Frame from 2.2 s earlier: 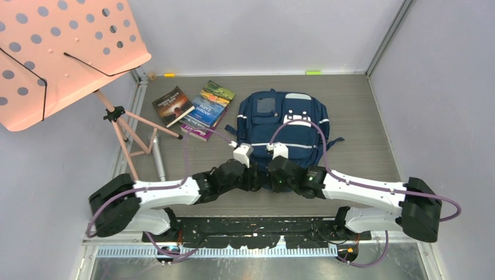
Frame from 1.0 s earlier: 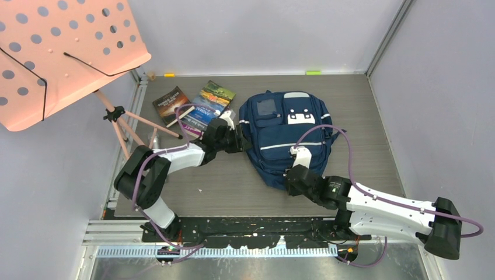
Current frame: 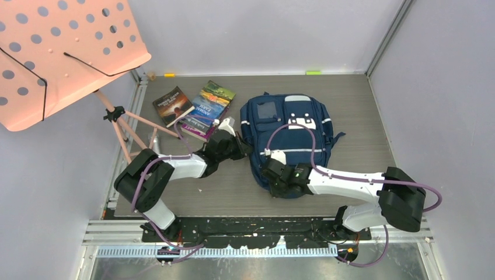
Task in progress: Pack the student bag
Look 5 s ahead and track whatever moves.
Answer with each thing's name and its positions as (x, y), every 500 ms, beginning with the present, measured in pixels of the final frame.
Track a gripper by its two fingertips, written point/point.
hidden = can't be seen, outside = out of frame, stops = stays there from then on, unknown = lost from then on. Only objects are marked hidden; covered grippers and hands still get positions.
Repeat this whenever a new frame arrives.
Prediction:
robot's left gripper: (253, 149)/(253, 149) (246, 157)/(253, 157) (241, 168)/(249, 173) (251, 193)/(258, 202) (253, 185)/(261, 195) (249, 181)/(258, 193) (247, 181)/(257, 193) (245, 182)/(256, 194) (248, 180)/(259, 193) (260, 186)/(266, 196) (262, 186)/(269, 196)
robot's right gripper: (273, 193)/(273, 193) (260, 192)/(266, 191) (267, 176)/(283, 174) (301, 158)/(324, 160) (307, 170)/(327, 178) (310, 172)/(322, 181) (311, 178)/(323, 188) (309, 176)/(312, 178) (313, 164)/(314, 164) stops

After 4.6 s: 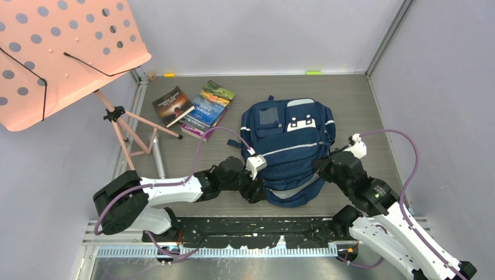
navy blue backpack: (287, 151) (287, 151) (287, 151) (287, 151) (287, 151) (287, 151) (287, 151) (292, 153) (298, 155) stops
robot's left gripper: (260, 186)/(267, 196) (263, 186)/(269, 196) (266, 189)/(266, 190) (268, 195)/(269, 197) (262, 183)/(268, 193) (262, 185)/(268, 196) (264, 188)/(265, 190) (253, 181)/(255, 183) (243, 165)/(245, 167) (244, 144)/(246, 145) (241, 126)/(254, 135)
robot's right gripper: (315, 162)/(315, 163) (314, 163)/(314, 163) (313, 163)/(314, 163) (312, 163)/(312, 163) (312, 163)/(312, 163) (311, 163)/(312, 164) (311, 163)/(312, 164) (321, 162)/(321, 162) (327, 158)/(327, 159) (327, 155)/(328, 155) (325, 155)/(325, 155)

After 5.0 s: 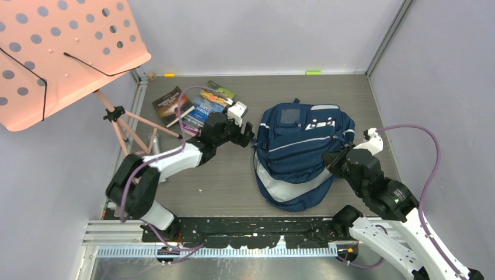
navy blue backpack: (302, 155) (302, 153) (298, 151) (293, 148) (287, 145) (279, 149) (278, 150) (280, 150) (291, 144) (304, 141) (308, 141)
robot's left gripper: (241, 125)/(254, 134) (272, 156)/(284, 179) (279, 162)/(293, 184) (283, 154)/(290, 161) (269, 128)/(270, 129) (262, 133)/(263, 134) (262, 133)/(263, 134) (262, 132)/(263, 133) (252, 116)/(265, 132) (195, 104)/(216, 117) (171, 110)/(188, 121)
robot's right gripper: (325, 154)/(325, 155) (324, 149)/(325, 149) (323, 146)/(324, 146) (323, 144)/(323, 144) (303, 133)/(321, 137) (280, 139)/(297, 128) (270, 144)/(287, 126) (275, 139)/(286, 127) (295, 123)/(296, 122) (312, 121)/(314, 120) (312, 122)/(314, 121)

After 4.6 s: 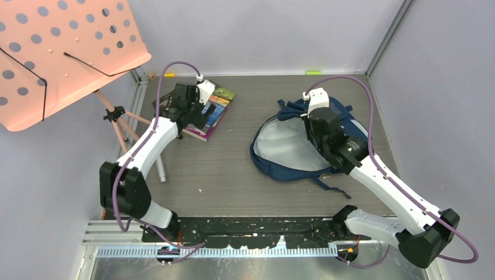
dark brown paperback book: (173, 107) (173, 106) (172, 106) (172, 106) (171, 109) (170, 112) (199, 138) (221, 158) (221, 162) (220, 161) (233, 139)
robot's left gripper: (183, 107)/(202, 119) (171, 109)/(187, 120) (177, 113)/(186, 120) (179, 113)/(182, 116) (176, 113)/(177, 114) (179, 108)/(180, 109) (202, 139)/(203, 139) (217, 153)/(218, 153) (210, 149)/(218, 150) (215, 159)/(218, 159) (223, 133)/(224, 133)

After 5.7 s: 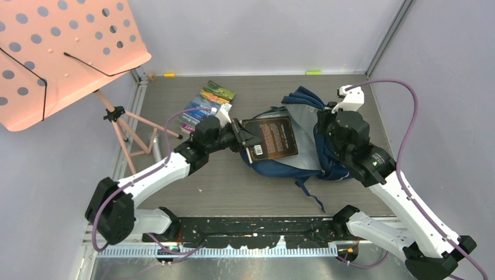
dark brown paperback book: (270, 139) (278, 135) (285, 139) (292, 142) (294, 144) (292, 148) stops
robot's left gripper: (260, 140)/(261, 139) (268, 138)/(269, 137) (275, 142)/(276, 142) (288, 147)/(294, 144) (269, 142)/(289, 142) (214, 119)/(236, 124) (204, 114)/(223, 124) (207, 114)/(224, 125) (211, 116)/(228, 128) (207, 115)/(220, 123) (212, 115)/(213, 116)
robot's right gripper: (320, 112)/(322, 112) (320, 111)/(322, 111) (319, 111)/(321, 111) (321, 112)/(323, 112) (326, 112)/(328, 112) (327, 116)/(329, 116) stops

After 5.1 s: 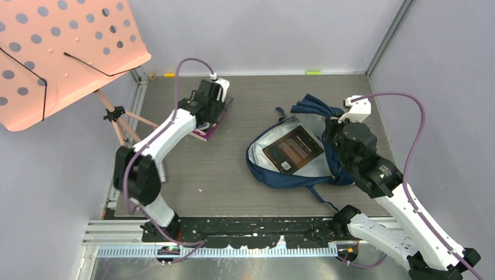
blue and green paperback book: (209, 104) (227, 123) (233, 142) (235, 147) stops
robot's left gripper: (213, 117)/(214, 117) (222, 149)/(223, 149) (220, 150)/(230, 150) (222, 147)/(238, 145) (211, 129)/(231, 130) (204, 116)/(221, 127) (208, 117)/(222, 125) (207, 117)/(224, 129) (213, 118)/(216, 120) (219, 124)/(222, 126) (212, 106)/(229, 118)

